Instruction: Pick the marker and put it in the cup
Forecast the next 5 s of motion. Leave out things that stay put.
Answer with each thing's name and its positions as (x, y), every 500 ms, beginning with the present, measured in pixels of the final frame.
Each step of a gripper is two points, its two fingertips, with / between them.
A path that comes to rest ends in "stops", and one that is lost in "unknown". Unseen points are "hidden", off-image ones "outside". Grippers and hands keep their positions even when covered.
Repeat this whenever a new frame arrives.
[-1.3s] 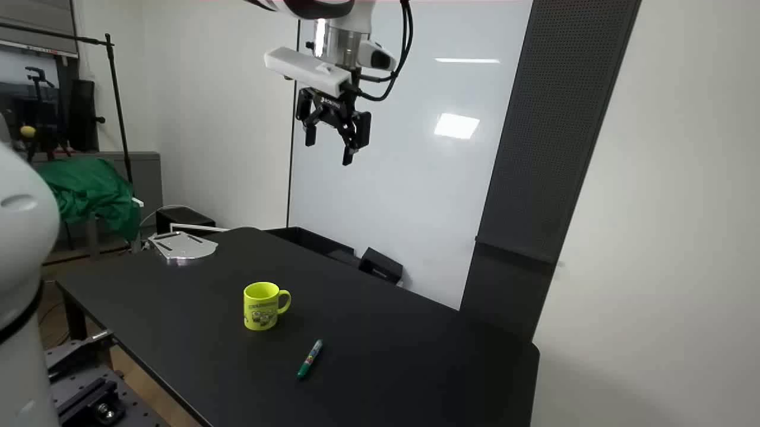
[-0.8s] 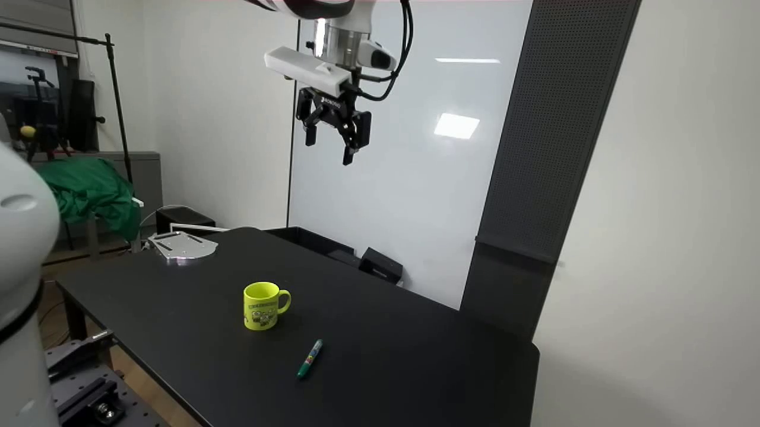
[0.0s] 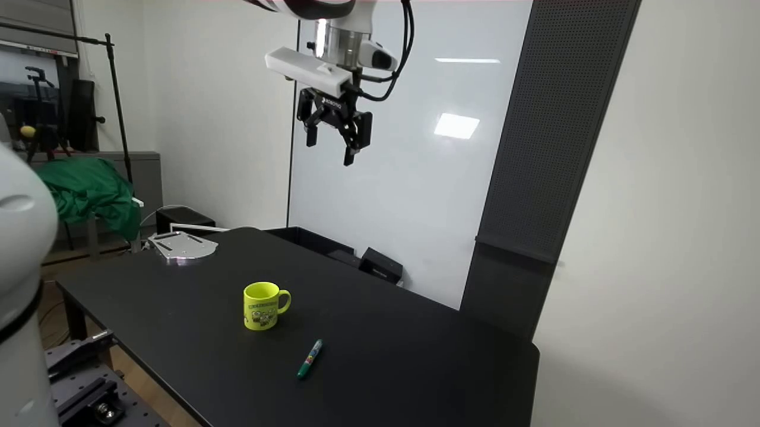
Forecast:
gripper: (348, 163)/(314, 146) (350, 174)/(314, 158) (342, 230)/(306, 217) (336, 281)/(300, 269) (336, 282)/(300, 270) (335, 306)/(298, 295) (331, 322)/(294, 314) (324, 341)/(287, 334) (327, 355)/(291, 347) (323, 371)/(291, 363) (305, 368)/(292, 366)

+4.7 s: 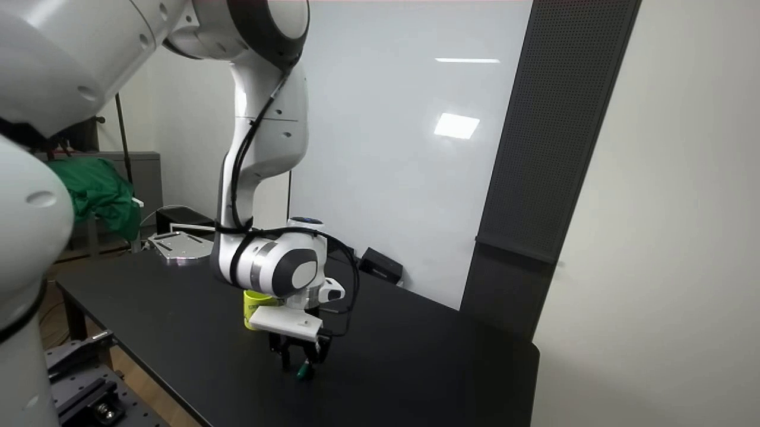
green marker: (310, 358) (307, 356) (331, 326) (308, 298) (286, 271) (267, 257) (254, 253) (255, 266) (256, 283) (260, 305) (260, 305)
gripper: (312, 372)/(289, 367) (307, 368)/(299, 367) (331, 337)/(325, 334) (324, 294)/(319, 291) (279, 272)/(277, 268) (255, 252)/(255, 248) (244, 247)/(247, 243) (247, 257)/(251, 255) (240, 267)/(250, 262) (259, 242)/(274, 228) (283, 235)/(288, 218)

